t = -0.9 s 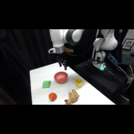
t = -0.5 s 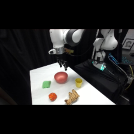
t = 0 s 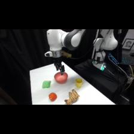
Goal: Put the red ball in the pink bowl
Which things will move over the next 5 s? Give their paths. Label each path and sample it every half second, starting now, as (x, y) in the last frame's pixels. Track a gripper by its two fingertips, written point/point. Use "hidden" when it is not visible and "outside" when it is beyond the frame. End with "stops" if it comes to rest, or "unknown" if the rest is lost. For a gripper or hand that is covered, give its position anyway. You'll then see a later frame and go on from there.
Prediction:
red ball: (53, 97) (53, 97) (53, 97) (53, 97) (53, 97) (53, 97) (52, 95) (52, 93) (51, 91) (51, 84) (53, 76)
gripper: (58, 70)/(62, 74) (54, 74)/(57, 80) (49, 79)/(52, 86) (47, 85)/(50, 93) (49, 90)/(52, 98) (51, 92)/(54, 100) (53, 95)/(54, 99) (53, 97)/(53, 97) (52, 92)/(52, 92) (52, 84)/(52, 85) (54, 76)/(54, 77)

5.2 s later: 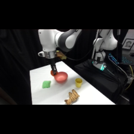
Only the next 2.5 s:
red ball: (54, 73) (56, 70) (59, 70) (60, 74) (61, 77) (61, 78)
gripper: (55, 74)/(55, 74) (57, 71)/(57, 71) (59, 71)/(59, 71) (60, 72)/(60, 73) (60, 74)/(61, 76) (60, 72)/(62, 76)

